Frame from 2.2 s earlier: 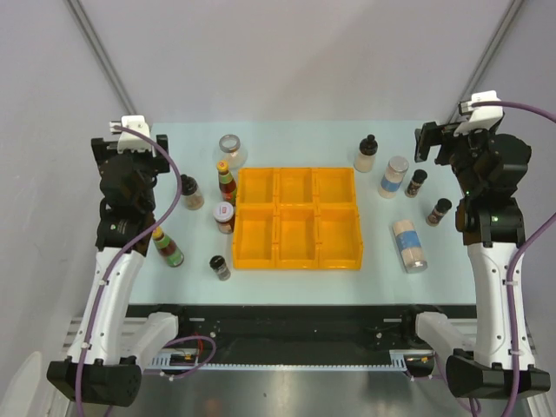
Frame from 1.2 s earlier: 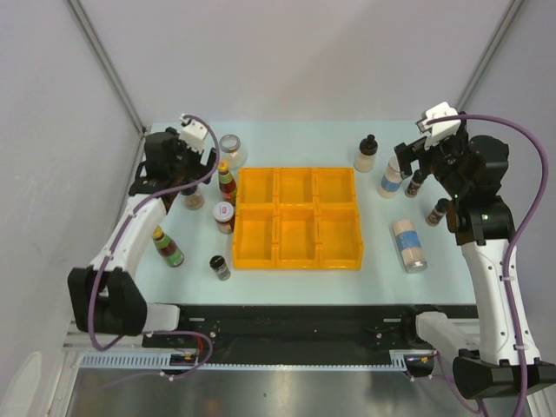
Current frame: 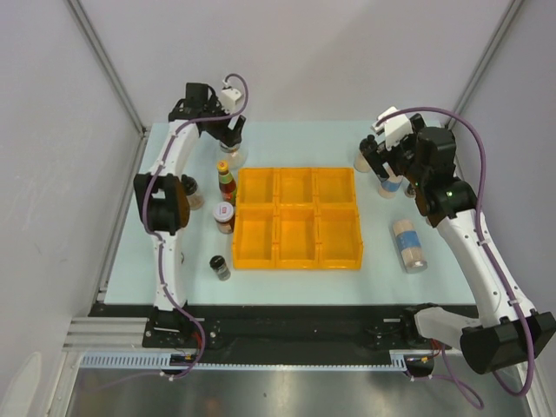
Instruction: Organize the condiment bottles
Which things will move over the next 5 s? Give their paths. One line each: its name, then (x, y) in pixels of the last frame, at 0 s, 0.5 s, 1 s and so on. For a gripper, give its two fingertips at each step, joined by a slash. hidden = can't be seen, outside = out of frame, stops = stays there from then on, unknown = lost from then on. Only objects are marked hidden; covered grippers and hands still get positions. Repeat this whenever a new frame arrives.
clear glass jar with silver lid: (231, 151) (231, 151) (231, 151) (235, 145) (248, 126) (258, 133) (264, 159) (279, 173) (290, 179) (294, 184) (298, 186)
robot's left gripper: (223, 127)/(241, 140) (226, 136)/(241, 147) (226, 137)/(239, 147) (228, 129)/(241, 139) (247, 104)/(262, 116) (248, 103)/(265, 114) (251, 136)/(269, 146) (272, 156)/(290, 165) (285, 157)/(304, 162) (286, 168)/(304, 172) (290, 166)/(308, 171)

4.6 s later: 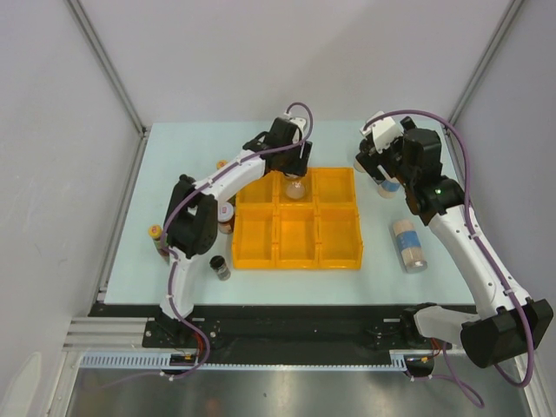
robot's left gripper: (288, 167)/(306, 171) (294, 167)/(311, 172) (299, 162)/(321, 169) (262, 136)/(286, 145) (245, 151)/(266, 168) (246, 157)/(266, 173) (230, 163)/(253, 179) (211, 199)/(234, 213) (208, 206)/(229, 217) (213, 207)/(232, 217) (218, 208)/(231, 215)
robot's right gripper: (373, 160)/(402, 138) (373, 161)/(402, 138) (372, 162)/(400, 140) (360, 200)/(379, 175) (347, 229)/(359, 203) (348, 213)/(364, 189) (338, 190)/(355, 162) (340, 208)/(355, 180) (340, 209)/(355, 181) (339, 211)/(354, 183) (337, 213)/(351, 184)

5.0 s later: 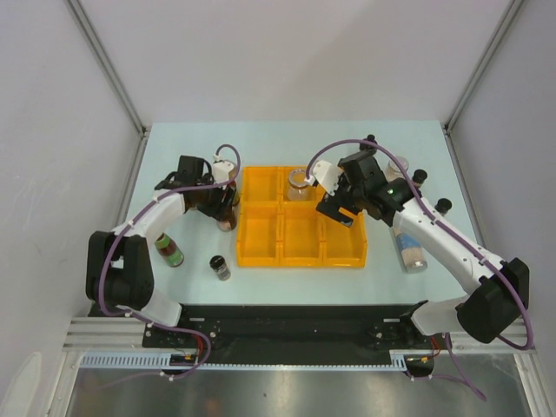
brown sauce jar with white lid: (225, 215) (239, 202) (277, 183) (329, 162) (331, 183) stops
tall jar with blue label: (394, 176) (394, 176) (394, 176) (394, 176) (394, 176) (394, 176) (394, 176) (393, 177) (387, 181) (378, 164) (361, 185)
robot's left gripper: (218, 208)/(231, 215) (219, 197)/(231, 208) (276, 184)/(284, 199) (325, 151)/(334, 166) (329, 178)/(338, 192) (328, 171)/(341, 190) (327, 159)/(342, 181) (278, 144)/(299, 167) (227, 153)/(251, 171) (207, 179)/(232, 197) (208, 185)/(232, 203)
robot's right gripper: (337, 213)/(351, 184) (341, 204)/(357, 176) (378, 161)/(407, 141) (412, 146)/(445, 133) (411, 147)/(445, 134) (398, 160)/(429, 148) (394, 157)/(424, 151) (383, 171)/(411, 165) (385, 171)/(402, 166) (373, 158)/(392, 148) (352, 192)/(366, 177)

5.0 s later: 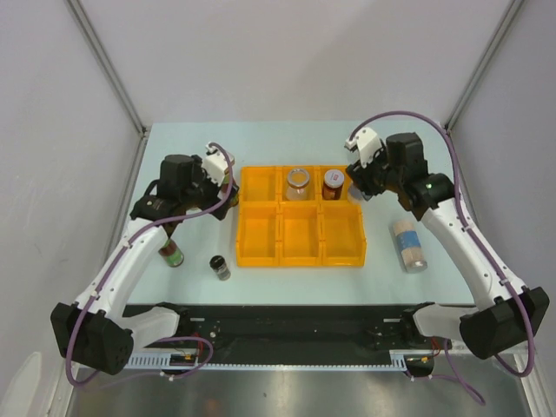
tall jar with blue label: (363, 182) (342, 217) stops
tall jar with blue label: (409, 246) (409, 246) (409, 246) (409, 246) (409, 246) (409, 246) (408, 246) (407, 246) (408, 245) (409, 245) (409, 232)
robot's right gripper: (355, 183)/(371, 168) (337, 215)/(348, 199) (330, 216)/(341, 201) (327, 215)/(345, 191) (395, 211)/(423, 189) (415, 269)/(437, 250) (406, 276)/(425, 259) (405, 276)/(423, 262) (399, 272)/(421, 258) (402, 264)/(419, 256) (407, 255)/(423, 247)

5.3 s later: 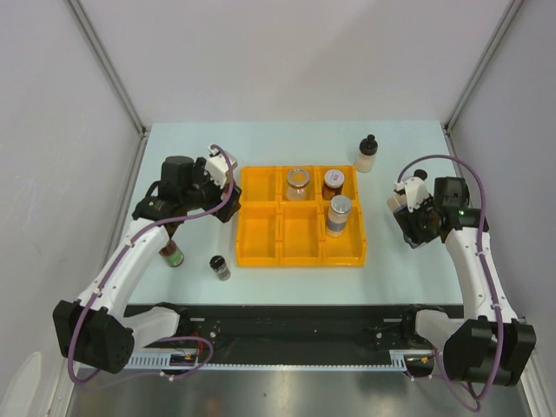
tall jar with blue label: (407, 222) (399, 221) (386, 217) (351, 213) (326, 205) (321, 202) (320, 201) (318, 197) (316, 181) (311, 175) (312, 174)
robot's left gripper: (217, 186)/(239, 205) (218, 187)/(240, 205) (268, 175)/(269, 201) (297, 174)/(289, 191) (312, 188)/(301, 202) (311, 194)/(305, 205) (313, 196)/(308, 203) (313, 193)/(309, 201) (303, 176)/(302, 183) (305, 174)/(303, 181) (306, 172)/(304, 180)
robot's right gripper: (406, 238)/(423, 228) (406, 239)/(419, 225) (391, 232)/(400, 212) (361, 230)/(365, 208) (337, 222)/(340, 201) (329, 219)/(333, 198) (328, 217)/(333, 196) (327, 212)/(338, 181) (357, 180)/(363, 162) (341, 186)/(338, 175) (334, 185)/(330, 174)

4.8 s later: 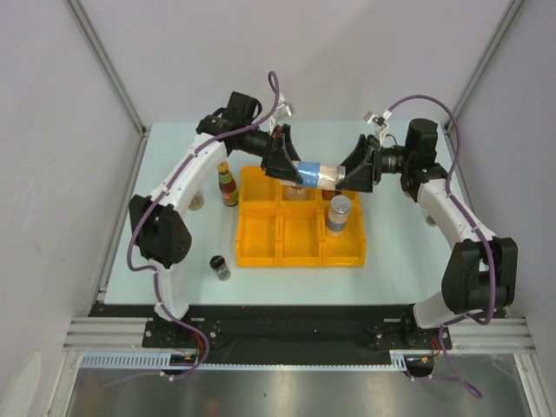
tall jar with blue label: (312, 175) (313, 174) (314, 174) (314, 174) (322, 179) (345, 209) (357, 223) (353, 232) (348, 235) stops
robot's left gripper: (306, 173)/(304, 180) (307, 172)/(304, 180) (308, 172)/(305, 179) (307, 173)/(305, 180) (303, 170)/(299, 183) (258, 172)/(266, 183) (239, 171)/(253, 186) (228, 175)/(245, 191) (226, 178)/(244, 195) (227, 180)/(244, 196) (228, 185)/(244, 202)
robot's right gripper: (336, 186)/(332, 174) (330, 184)/(326, 173) (326, 183)/(324, 175) (326, 184)/(323, 176) (332, 178)/(333, 169) (352, 213)/(359, 197) (369, 240)/(376, 222) (358, 245)/(365, 227) (352, 249)/(359, 232) (358, 239)/(371, 210) (400, 190)/(429, 175)

